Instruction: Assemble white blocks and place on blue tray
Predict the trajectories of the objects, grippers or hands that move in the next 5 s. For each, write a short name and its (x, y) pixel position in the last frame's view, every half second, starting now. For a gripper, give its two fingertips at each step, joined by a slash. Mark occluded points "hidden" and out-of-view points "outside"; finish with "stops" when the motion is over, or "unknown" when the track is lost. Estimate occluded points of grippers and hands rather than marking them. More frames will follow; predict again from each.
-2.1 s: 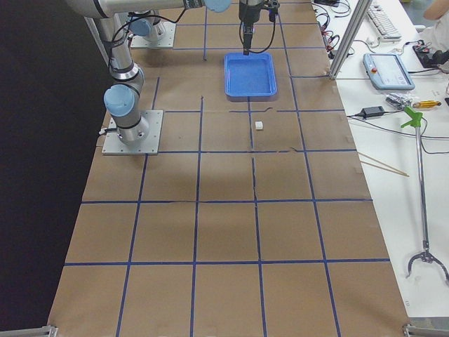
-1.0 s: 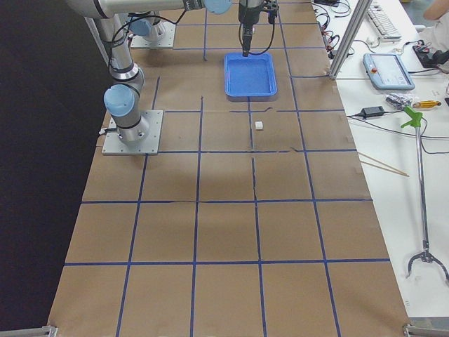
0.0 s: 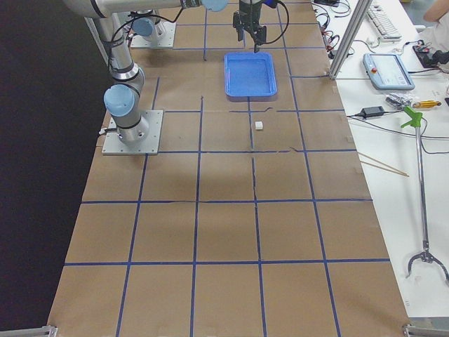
white block: hidden hidden hidden hidden hidden (251, 30) (251, 30) (252, 28) (252, 34) (252, 41) (249, 50)
robot's left gripper: outside outside outside (247, 3)/(247, 11) (250, 16)/(250, 23) (249, 25)/(249, 33) (250, 28)/(250, 35) (251, 29)/(251, 33) (254, 28)/(253, 31) (254, 37)/(251, 40) (250, 50)/(245, 51)
robot's right gripper: (241, 42)/(256, 52) (245, 56)/(267, 59) (249, 84)/(273, 83) (254, 90)/(276, 88) (258, 99)/(279, 97) (255, 115)/(274, 115) (249, 125)/(267, 124) (250, 128)/(267, 127) (253, 127)/(267, 126) (256, 124)/(267, 123) (257, 124)/(267, 123)

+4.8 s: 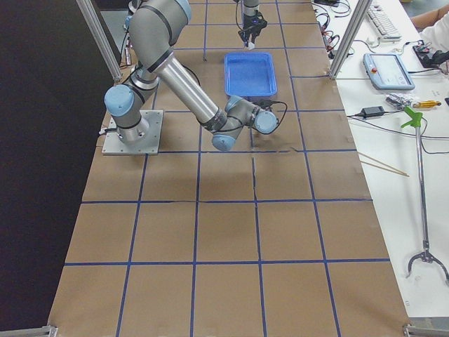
white block: (251, 46) (244, 57) (245, 65) (246, 71) hidden hidden hidden hidden hidden hidden hidden
robot's left gripper: (252, 46)/(247, 48) (247, 58)/(241, 58) (248, 69)/(242, 69) (249, 72)/(244, 72) (252, 71)/(240, 71) (253, 57)/(237, 57) (250, 31)/(233, 31) (248, 7)/(231, 10) outside/(238, 5) outside/(247, 4) outside/(248, 3)
robot's right gripper: (257, 124)/(266, 123) (258, 124)/(266, 123) (261, 123)/(268, 122) (266, 113)/(273, 112) (258, 100)/(265, 100) (254, 97)/(261, 97) (255, 83)/(261, 83) (251, 72)/(258, 72) (247, 75)/(253, 75) stops

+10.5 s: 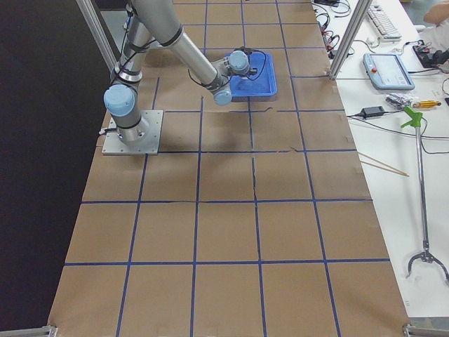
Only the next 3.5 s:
robot's right gripper: (241, 75)/(249, 75) (241, 74)/(250, 74) (246, 67)/(262, 69) (246, 64)/(263, 70) (249, 65)/(261, 76) (245, 59)/(249, 73) (241, 41)/(241, 56) (239, 40)/(238, 54)

